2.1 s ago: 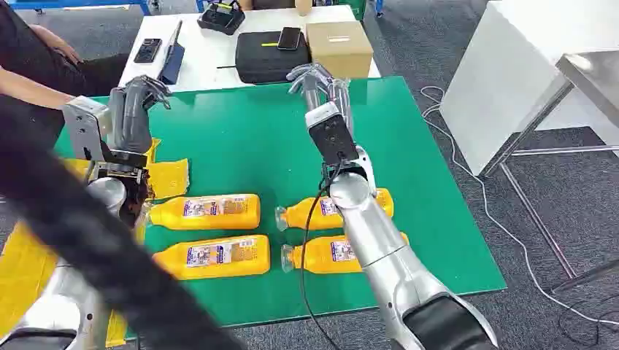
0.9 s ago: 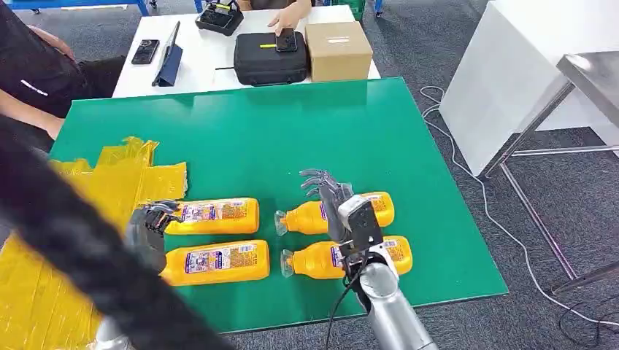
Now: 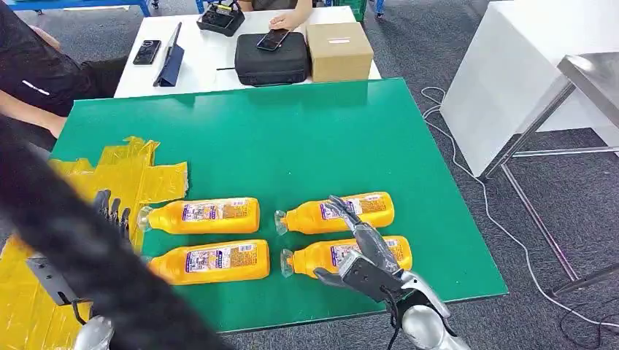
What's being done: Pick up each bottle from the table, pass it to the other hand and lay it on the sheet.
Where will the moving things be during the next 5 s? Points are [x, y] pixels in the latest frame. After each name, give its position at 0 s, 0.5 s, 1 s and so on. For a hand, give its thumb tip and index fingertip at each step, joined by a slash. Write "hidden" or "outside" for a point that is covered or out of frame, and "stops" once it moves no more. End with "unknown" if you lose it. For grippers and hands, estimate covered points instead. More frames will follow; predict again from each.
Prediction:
orange detergent bottle: [349, 257] [351, 258] [353, 260] [355, 261] [355, 262] [355, 260] [354, 254] [353, 249] [350, 247] [335, 231] [281, 211]
left robot hand: [124, 247]/[128, 210] [122, 248]/[126, 211] [120, 248]/[124, 212] [118, 249]/[123, 213] [116, 252]/[121, 216] [111, 256]/[116, 221] [103, 264]/[105, 228] [97, 271]/[97, 234] [97, 271]/[97, 234] [101, 265]/[100, 230] [121, 238]/[116, 213]
right robot hand: [316, 272]/[325, 204] [331, 279]/[337, 216] [345, 287]/[349, 228] [360, 295]/[362, 241] [363, 293]/[367, 240] [366, 288]/[371, 238] [367, 280]/[372, 235] [368, 272]/[372, 233] [370, 269]/[371, 231] [363, 266]/[363, 217] [313, 244]/[313, 197]
left person's left hand: [52, 44]/[61, 50] [53, 45]/[63, 52] [54, 46]/[64, 54] [55, 47]/[66, 55] [56, 47]/[68, 55] [58, 47]/[69, 56] [60, 50]/[71, 58] [61, 52]/[73, 60] [60, 51]/[72, 59] [58, 48]/[70, 56] [57, 47]/[69, 54]
right person's hand: [271, 22]/[274, 29] [274, 19]/[278, 27] [277, 15]/[283, 24] [280, 12]/[287, 22] [283, 12]/[288, 24] [282, 13]/[288, 26] [278, 16]/[286, 27] [274, 18]/[285, 28] [275, 17]/[286, 25] [272, 14]/[278, 22] [272, 13]/[280, 22]

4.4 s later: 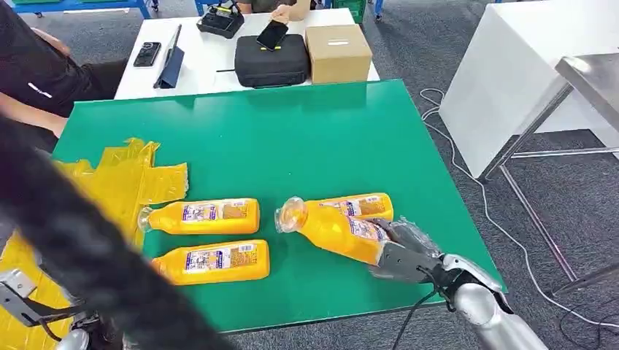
orange detergent bottle: [346, 235] [292, 215] [238, 195] [184, 175] [171, 196] [164, 207] [160, 213] [156, 220] [155, 223] [147, 222] [135, 221]
left robot hand: [97, 271]/[97, 234] [117, 244]/[113, 216] [138, 217]/[130, 199] [159, 189]/[146, 181] [158, 198]/[157, 175] [159, 204]/[167, 174] [159, 207]/[166, 182] [159, 210]/[160, 193] [159, 213]/[158, 197] [132, 212]/[134, 197] [115, 211]/[116, 196]
right robot hand: [372, 271]/[372, 221] [323, 248]/[323, 201] [274, 226]/[274, 181] [224, 203]/[224, 161] [213, 227]/[210, 176] [206, 238]/[201, 182] [202, 243]/[196, 187] [196, 250]/[192, 195] [196, 254]/[191, 198] [222, 228]/[233, 164] [261, 209]/[285, 152]
right person's hand: [272, 14]/[278, 22] [272, 13]/[279, 22] [272, 12]/[281, 22] [272, 11]/[283, 21] [270, 10]/[281, 21] [271, 10]/[280, 21] [277, 14]/[280, 25] [285, 19]/[281, 31] [284, 23]/[287, 34] [274, 26]/[281, 37] [272, 29]/[279, 40]

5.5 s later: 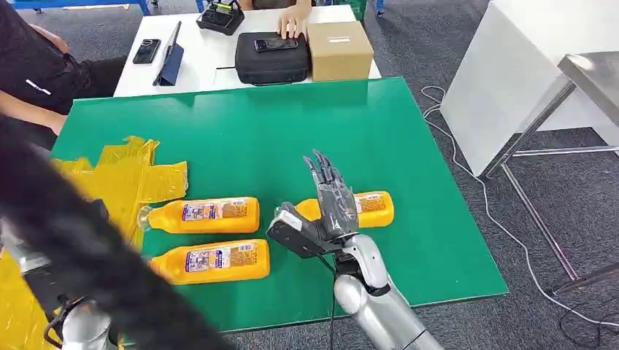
orange detergent bottle: [68, 218] [68, 192] [85, 203] [115, 215] [125, 222] [131, 224] [135, 235] [135, 235] [135, 235] [85, 89] [142, 73]
left robot hand: [82, 227]/[99, 201] [92, 215]/[77, 164] [121, 219]/[115, 173] [148, 234]/[146, 189] [149, 245]/[145, 193] [147, 253]/[141, 198] [143, 224]/[112, 190] [82, 242]/[58, 205] [53, 266]/[24, 232] [53, 269]/[21, 235] [56, 266]/[24, 230]
right robot hand: [284, 205]/[304, 157] [281, 202]/[297, 156] [279, 205]/[294, 160] [278, 208]/[291, 165] [278, 211]/[289, 170] [277, 213]/[287, 173] [279, 217]/[291, 175] [280, 220]/[295, 184] [295, 247]/[308, 198] [314, 248]/[323, 194] [329, 242]/[343, 188]
left person's right hand: [70, 122]/[66, 133] [70, 122]/[66, 133] [70, 122]/[66, 133] [70, 122]/[66, 133] [70, 122]/[66, 133] [70, 122]/[66, 133] [59, 74]/[69, 84] [79, 160]/[83, 172] [97, 224]/[120, 214] [87, 118]/[104, 131] [140, 92]/[157, 102]
left person's left hand: [57, 46]/[69, 53] [57, 46]/[69, 53] [57, 46]/[69, 53] [57, 46]/[69, 53] [57, 46]/[69, 53] [59, 48]/[71, 58] [68, 55]/[81, 65] [67, 55]/[81, 66] [66, 55]/[79, 67] outside [70, 56]/[82, 66]
right person's hand: [280, 26]/[283, 38] [275, 18]/[280, 26] outside outside outside [319, 18]/[334, 27] [314, 14]/[327, 22] [323, 13]/[333, 21] outside outside outside

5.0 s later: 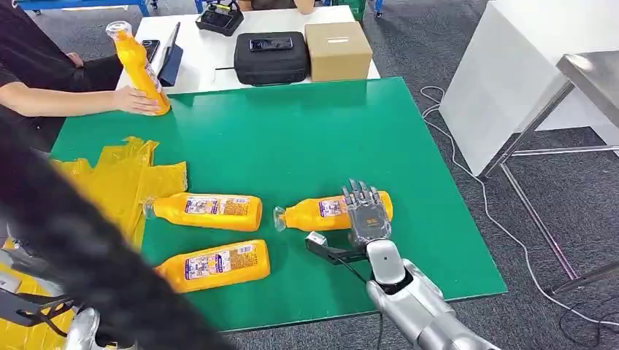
orange detergent bottle: [142, 73] [144, 73] [144, 73] [144, 73] [143, 74] [142, 78] [140, 82] [139, 88] [136, 85] [143, 82] [142, 79]
orange detergent bottle: [337, 212] [337, 212] [337, 212] [337, 212] [335, 211] [331, 209] [327, 208] [323, 209] [318, 207] [340, 205] [342, 186]
black smartphone: [271, 44] [272, 45] [272, 45] [272, 45] [271, 47] [269, 50] [267, 54] [264, 60] [262, 58] [270, 54] [270, 51]
left robot hand: [56, 266]/[24, 230] [56, 266]/[24, 230] [56, 266]/[24, 230] [56, 266]/[24, 230] [59, 262]/[28, 226] [67, 251]/[39, 216] [74, 241]/[49, 205] [75, 240]/[51, 204] [73, 242]/[48, 206] [63, 266]/[34, 230] [63, 266]/[34, 230]
right robot hand: [329, 242]/[343, 188] [329, 242]/[343, 187] [331, 240]/[345, 185] [338, 237]/[351, 184] [344, 235]/[354, 185] [346, 230]/[352, 187] [348, 224]/[349, 190] [345, 223]/[345, 192] [341, 220]/[340, 190] [364, 224]/[366, 191] [372, 215]/[371, 173]
left person's right hand: [140, 92]/[157, 102] [104, 77]/[116, 85] [95, 95]/[102, 101] outside outside outside outside outside outside outside outside
left person's left hand: [70, 56]/[82, 66] [65, 53]/[79, 63] [65, 51]/[79, 62] [63, 50]/[77, 60] [63, 53]/[76, 64] [61, 56]/[74, 66] [59, 59]/[72, 69] [58, 66]/[71, 76] [55, 64]/[69, 73] [61, 57]/[74, 67] [60, 55]/[74, 64]

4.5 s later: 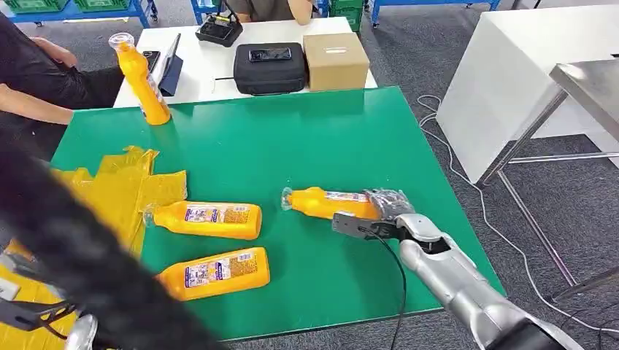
orange detergent bottle: [340, 205] [342, 186] [343, 166] [244, 124] [179, 176] [186, 182] [186, 189] [174, 209] [166, 214] [164, 210] [162, 206]
left robot hand: [63, 266]/[34, 230] [63, 266]/[34, 230] [63, 266]/[34, 230] [124, 222]/[122, 189] [120, 203]/[132, 189] [132, 204]/[145, 195] [141, 203]/[153, 197] [142, 200]/[139, 182] [146, 199]/[142, 182] [148, 196]/[147, 179] [149, 194]/[151, 176]
right robot hand: [364, 224]/[366, 191] [372, 215]/[371, 173] [380, 205]/[376, 154] [288, 174]/[282, 116] [230, 217]/[221, 162] [232, 217]/[228, 163] [230, 221]/[226, 168] [221, 235]/[216, 187] [215, 242]/[207, 191] [214, 239]/[207, 188] [213, 235]/[206, 185]

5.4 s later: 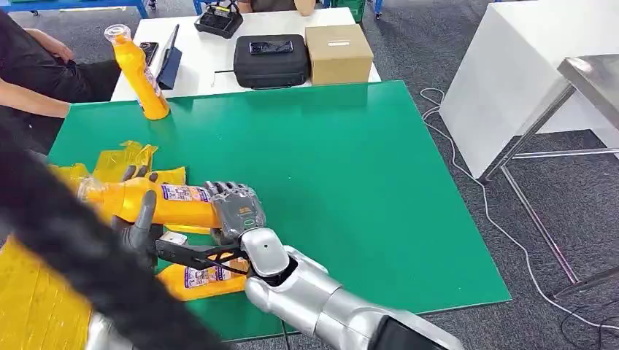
orange detergent bottle: [161, 203] [160, 201] [160, 199] [162, 199] [158, 205] [139, 211] [70, 211] [45, 200] [76, 206] [91, 212] [108, 223]
left robot hand: [151, 191]/[155, 174] [150, 190]/[156, 177] [151, 187]/[157, 174] [152, 187]/[158, 173] [141, 194]/[153, 180] [119, 200]/[135, 188] [59, 205]/[74, 193] [58, 215]/[58, 174] [119, 225]/[121, 176] [135, 228]/[136, 181] [151, 242]/[152, 191]
right robot hand: [212, 233]/[206, 183] [211, 231]/[204, 181] [211, 229]/[206, 175] [205, 230]/[209, 169] [214, 228]/[226, 171] [232, 222]/[249, 168] [276, 202]/[294, 145] [289, 195]/[306, 142] [294, 192]/[309, 143] [298, 195]/[312, 145] [299, 200]/[312, 151]

